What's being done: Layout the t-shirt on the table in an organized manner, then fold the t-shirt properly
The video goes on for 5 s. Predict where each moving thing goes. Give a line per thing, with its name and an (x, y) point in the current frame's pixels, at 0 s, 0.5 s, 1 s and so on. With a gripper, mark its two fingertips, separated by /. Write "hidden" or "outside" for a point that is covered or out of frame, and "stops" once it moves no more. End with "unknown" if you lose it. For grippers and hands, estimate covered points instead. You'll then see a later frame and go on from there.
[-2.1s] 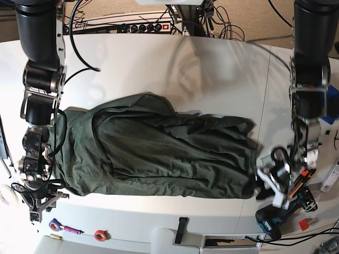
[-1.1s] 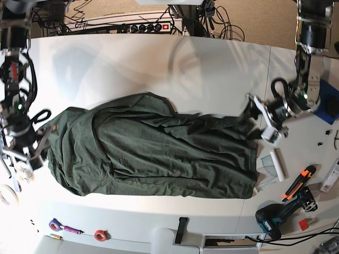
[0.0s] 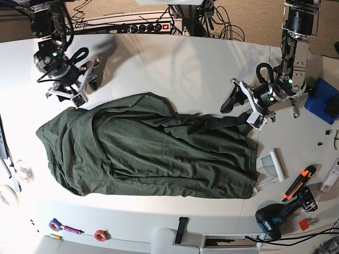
dark green long-sleeved shirt: (144, 151) (144, 151) (144, 151) (144, 151) (144, 151) (144, 151) (144, 151) (144, 153) (144, 156) (143, 159) (143, 160)
robot's right gripper: (94, 85)/(80, 94) (110, 95)/(99, 99) (112, 93)/(101, 98) (117, 98)/(102, 99) (117, 99)/(117, 99) (118, 99)/(118, 99) (111, 98)/(110, 98) (89, 142)/(89, 142) (91, 213)/(90, 213) outside (118, 235)/(104, 237)

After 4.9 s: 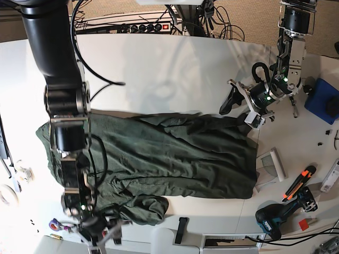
robot's left gripper: (235, 127)/(222, 117) (235, 127)/(222, 117) (235, 126)/(222, 116) (235, 126)/(222, 116) (235, 126)/(222, 116) (235, 126)/(222, 116) (235, 127)/(222, 117) (235, 127)/(222, 117) (235, 127)/(222, 117) (230, 123)/(229, 122) (236, 128)/(226, 119)
robot's right gripper: (120, 241)/(106, 242) (84, 227)/(82, 227) (66, 210)/(66, 210) (62, 173)/(62, 173) (67, 140)/(66, 140) (36, 116)/(33, 117) (36, 99)/(30, 98) (44, 106)/(37, 103) (60, 120)/(54, 115) (62, 118)/(62, 118) (56, 117)/(55, 116)

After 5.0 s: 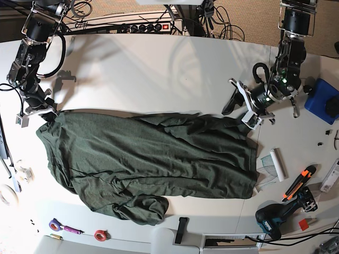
dark green long-sleeved shirt: (143, 160) (143, 160) (143, 160) (141, 159) (140, 156) (139, 151) (139, 147) stops
robot's left gripper: (234, 126)/(225, 117) (238, 134)/(228, 124) (234, 130)/(234, 130) (224, 130)/(223, 129) (256, 135)/(255, 134) (255, 117)/(254, 117) (244, 75)/(244, 74) (238, 47)/(238, 46) (240, 65)/(240, 64) stops
robot's right gripper: (56, 117)/(55, 116) (56, 117)/(55, 116) (59, 116)/(58, 116) (37, 121)/(37, 120) (24, 126)/(24, 126) (23, 125)/(23, 124) (23, 124)/(23, 124) (23, 124)/(23, 124) (34, 124)/(26, 122) (75, 92)/(70, 90) (82, 105)/(78, 101)

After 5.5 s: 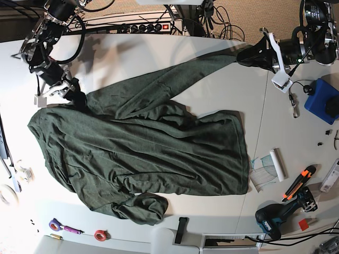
dark green long-sleeved shirt: (138, 144) (138, 144) (138, 143) (137, 142) (136, 139) (134, 136) stops
robot's left gripper: (240, 65)/(240, 64) (240, 65)/(240, 64) (240, 65)/(240, 64) (240, 65)/(240, 64) (240, 65)/(240, 64) (246, 70)/(245, 70) (253, 81)/(252, 81) (254, 102)/(247, 96) (221, 112)/(215, 106) (218, 134)/(211, 128) (213, 134)/(207, 129)
robot's right gripper: (87, 99)/(81, 95) (97, 103)/(84, 104) (92, 102)/(91, 102) (78, 91)/(77, 91) (76, 67)/(75, 67) (73, 51)/(72, 52) (71, 51)/(70, 52) (75, 52)/(64, 56) stops

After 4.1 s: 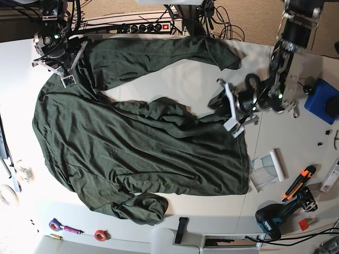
robot's left gripper: (217, 116)/(211, 110) (221, 138)/(214, 132) (206, 130)/(200, 124) (195, 132)/(187, 124) (191, 127)/(186, 123) (181, 112)/(181, 112) (181, 93)/(181, 93) (194, 111)/(192, 108) (234, 111)/(225, 103) (226, 107)/(216, 99) (212, 112)/(202, 103)

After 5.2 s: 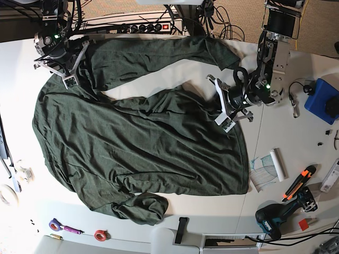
dark green long-sleeved shirt: (136, 133) (137, 132) (137, 131) (138, 131) (138, 131) (138, 131) (139, 129) stops
robot's left gripper: (209, 111)/(207, 110) (220, 100)/(219, 99) (233, 95)/(232, 94) (249, 121)/(242, 114) (239, 93)/(228, 82) (224, 101)/(217, 96) (237, 85)/(237, 84) (257, 101)/(247, 90) (253, 113)/(242, 104) (247, 109)/(236, 101) (242, 102)/(237, 98)

